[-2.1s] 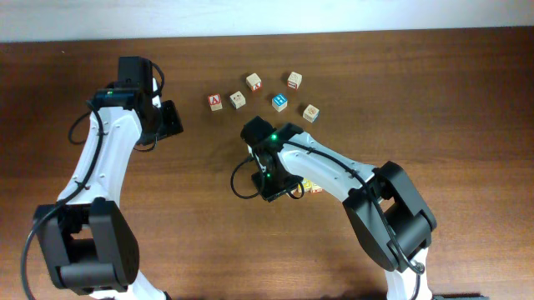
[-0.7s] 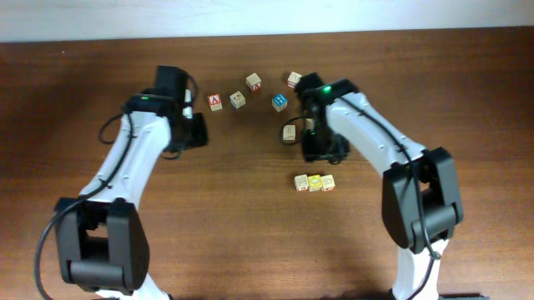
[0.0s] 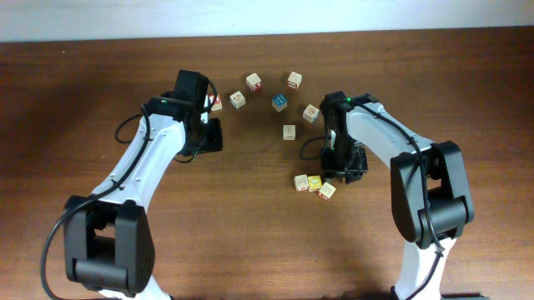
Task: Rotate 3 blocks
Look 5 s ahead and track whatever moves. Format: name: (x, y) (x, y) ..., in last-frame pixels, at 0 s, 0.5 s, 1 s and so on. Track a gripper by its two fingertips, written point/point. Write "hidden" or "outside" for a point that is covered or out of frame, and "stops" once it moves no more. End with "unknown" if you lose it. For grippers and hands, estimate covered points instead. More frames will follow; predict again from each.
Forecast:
cream letter block with red markings: (301, 182) (279, 186) (275, 187) (275, 187) (275, 187) (274, 187) (267, 187) stops
yellow letter block: (315, 183) (291, 187) (288, 188) (288, 188) (288, 188) (287, 188) (280, 188) stops
letter block with a red face: (327, 191) (325, 193) (325, 193) (314, 193) (308, 193) (305, 194) (293, 189) (289, 191) stops
robot's left gripper: (201, 146)/(218, 144) (201, 153)/(217, 150) (201, 152)/(218, 149) (201, 152)/(218, 149) (201, 151)/(218, 148) (202, 151)/(218, 148) (203, 151)/(216, 149) (212, 153)/(221, 152) (253, 159)/(259, 160) (260, 170)/(262, 170) (263, 176)/(264, 176)
robot's right gripper: (329, 181)/(344, 182) (298, 184)/(312, 182) (309, 183)/(331, 183) (307, 189)/(321, 189) (304, 181)/(317, 183) (317, 199)/(317, 199) (302, 187)/(303, 187) (301, 173)/(305, 173) (316, 161)/(325, 162) stops

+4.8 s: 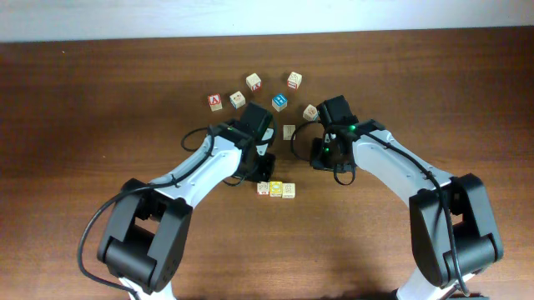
robot's left gripper: (261, 173)/(263, 174) (263, 176)/(264, 176) (263, 176)/(264, 177) (235, 142)/(238, 142) (226, 166)/(226, 166) (243, 184)/(243, 184) (248, 187)/(248, 187) (257, 188)/(257, 188) (258, 187)/(258, 187) (256, 186)/(256, 186) (257, 182)/(257, 182)
robot's right gripper: (317, 161)/(327, 162) (317, 161)/(327, 162) (317, 161)/(327, 162) (308, 161)/(318, 163) (298, 172)/(303, 172) (304, 183)/(306, 183) (301, 187)/(303, 187) (297, 191)/(299, 191) (298, 191)/(298, 191) stops

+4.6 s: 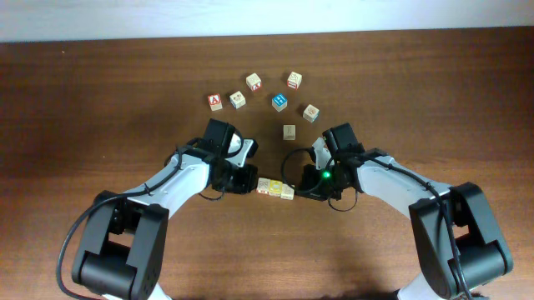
yellow letter block: (275, 188) (271, 185) (267, 181) (263, 178) stops
letter block with a red face: (287, 192) (282, 186) (277, 181) (271, 176) (265, 174) stops
robot's left gripper: (256, 185)/(256, 185) (256, 182)/(256, 182) (251, 180)/(251, 180) (248, 180)/(248, 180) (253, 184)/(253, 184) (239, 172)/(239, 172) (235, 168)/(235, 168) (219, 153)/(222, 153) (178, 137)/(221, 132) stops
robot's right gripper: (295, 192)/(295, 192) (295, 190)/(295, 190) (283, 180)/(283, 180) (274, 177)/(274, 177) (263, 171)/(263, 171) (259, 172)/(259, 172) (261, 168)/(261, 168) (260, 155)/(278, 150) (344, 178)/(389, 168) (404, 144)/(456, 144) (374, 182)/(417, 180)

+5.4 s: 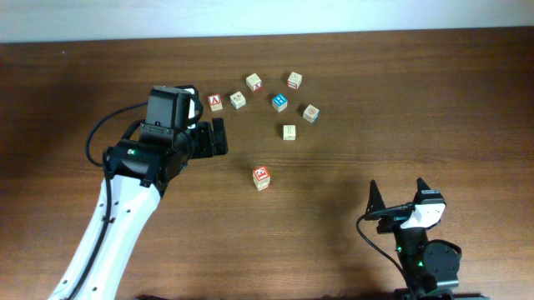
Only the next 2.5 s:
robot's left gripper: (178, 137)/(221, 132) (166, 127)/(212, 131) (144, 183)/(189, 185) (145, 189)/(190, 191) stops

